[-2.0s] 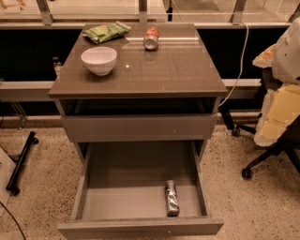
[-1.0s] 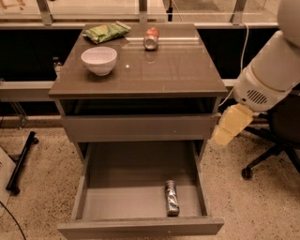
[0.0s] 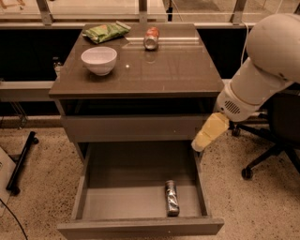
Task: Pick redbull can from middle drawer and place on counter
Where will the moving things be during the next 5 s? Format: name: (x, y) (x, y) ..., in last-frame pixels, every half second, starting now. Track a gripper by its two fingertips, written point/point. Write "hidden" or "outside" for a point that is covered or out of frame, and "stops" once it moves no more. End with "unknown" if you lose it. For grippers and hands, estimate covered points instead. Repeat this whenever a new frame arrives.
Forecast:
robot gripper with yellow fingers: (196, 148)/(222, 106) (181, 150)/(211, 118) (166, 152)/(200, 131) (155, 154)/(191, 142) (151, 158)/(188, 150) (147, 161)/(185, 158) (144, 166)/(183, 167) (144, 176)/(185, 178) (145, 183)/(187, 187) (150, 187)/(190, 198) (157, 198)/(190, 206)

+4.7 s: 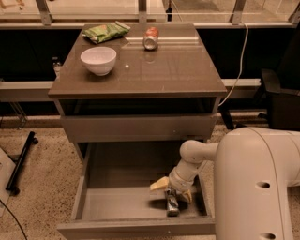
silver Red Bull can: (172, 198) (171, 198) (171, 195) (171, 189) (173, 176) (185, 162) (205, 138) (222, 106) (232, 80) (231, 76) (219, 64)
robot gripper with yellow fingers: (151, 188)/(190, 202) (159, 199)/(185, 206) (163, 199)/(179, 203) (164, 192)/(178, 196) (166, 180)/(179, 183) (178, 168)/(188, 169) (197, 145)/(206, 145) (214, 114)/(221, 111) (223, 88)/(229, 85) (221, 84)/(227, 81) (210, 73)/(217, 69)

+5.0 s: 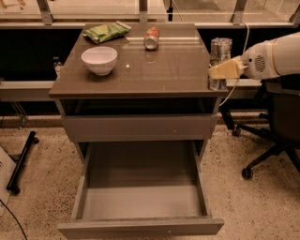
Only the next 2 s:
silver Red Bull can: (219, 64) (199, 56) (181, 50) (172, 49) (165, 53)
robot gripper with yellow fingers: (210, 73)/(217, 69) (190, 64)/(197, 60) (173, 58)/(180, 54) (164, 57)/(172, 53) (157, 60)/(166, 56)

